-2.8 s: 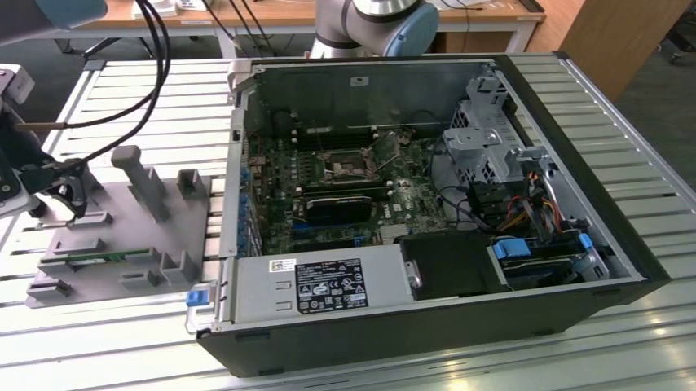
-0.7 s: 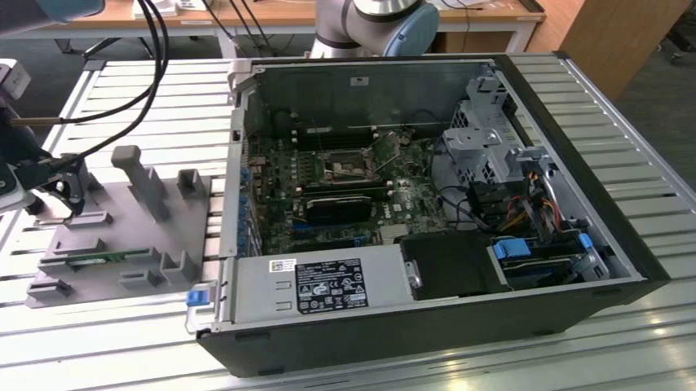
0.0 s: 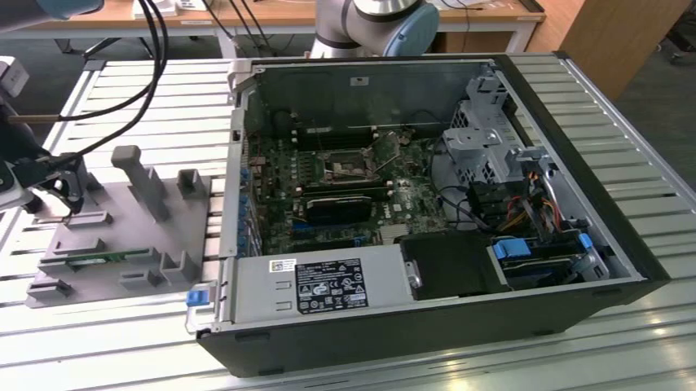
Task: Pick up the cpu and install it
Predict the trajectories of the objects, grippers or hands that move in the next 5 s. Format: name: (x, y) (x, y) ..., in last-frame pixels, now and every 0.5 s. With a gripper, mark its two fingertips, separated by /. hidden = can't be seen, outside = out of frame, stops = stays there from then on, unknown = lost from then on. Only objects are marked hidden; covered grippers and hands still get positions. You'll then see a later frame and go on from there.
silver square CPU: (50, 207) (49, 207) (48, 206) (47, 204) (46, 203) (45, 202) (43, 201) (42, 200) (40, 198) stops
gripper: (90, 223)/(55, 224) (89, 222)/(54, 224) (88, 222)/(53, 223) (87, 220)/(52, 222) (86, 219)/(51, 221) (85, 218)/(50, 220) (84, 217)/(49, 219) (83, 216)/(47, 218) (81, 214)/(45, 215) stops

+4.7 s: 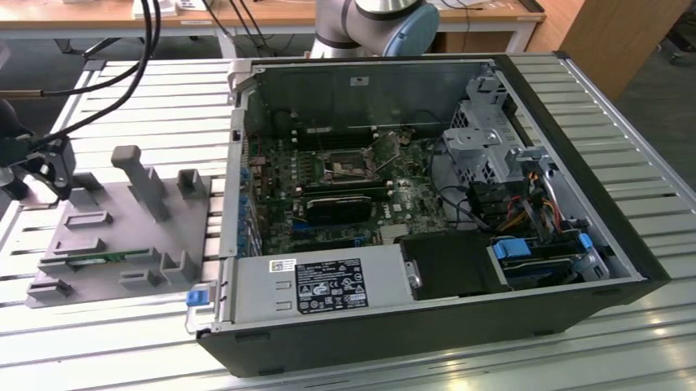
silver square CPU: (38, 194) (37, 193) (35, 192) (33, 190) (32, 188) (31, 188) (30, 186) (28, 185) (26, 183) stops
gripper: (79, 211)/(42, 213) (77, 210)/(41, 211) (76, 209)/(39, 210) (75, 207)/(38, 209) (74, 206)/(37, 207) (73, 205)/(36, 207) (72, 204)/(34, 205) (71, 203)/(33, 204) (69, 201)/(31, 202) stops

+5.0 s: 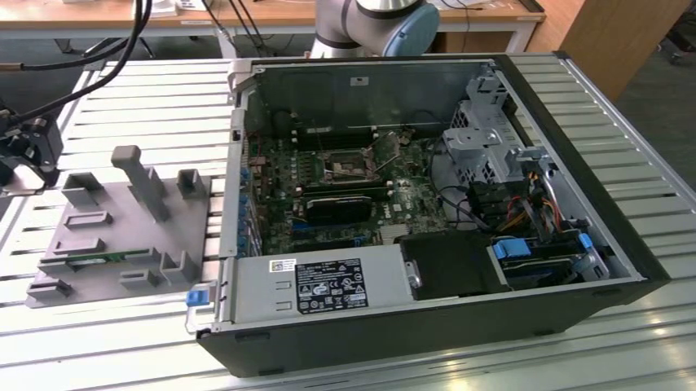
silver square CPU: (23, 180) (21, 179) (20, 177) (19, 176) (17, 174) (16, 173) (14, 171) (12, 168) (9, 165) (7, 162) (4, 159)
gripper: (67, 199)/(29, 200) (66, 198)/(27, 199) (65, 197)/(26, 198) (63, 195)/(24, 196) (62, 194)/(23, 195) (61, 192)/(21, 193) (59, 190)/(19, 191) (57, 189)/(17, 190) (55, 187)/(15, 187) (53, 184)/(12, 185) (51, 182)/(10, 182)

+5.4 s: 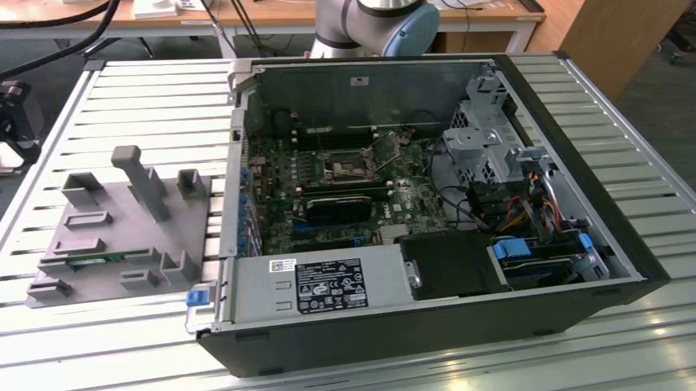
silver square CPU: (2, 157) (1, 155) (0, 152) (0, 149) (0, 146) (0, 142) (0, 139) hidden hidden hidden hidden
gripper: (49, 180)/(8, 181) (47, 178)/(5, 178) (45, 176)/(3, 176) (42, 172)/outside (39, 168)/outside (36, 166)/outside (34, 163)/outside (31, 160)/outside (28, 157)/outside (25, 154)/outside (21, 149)/outside

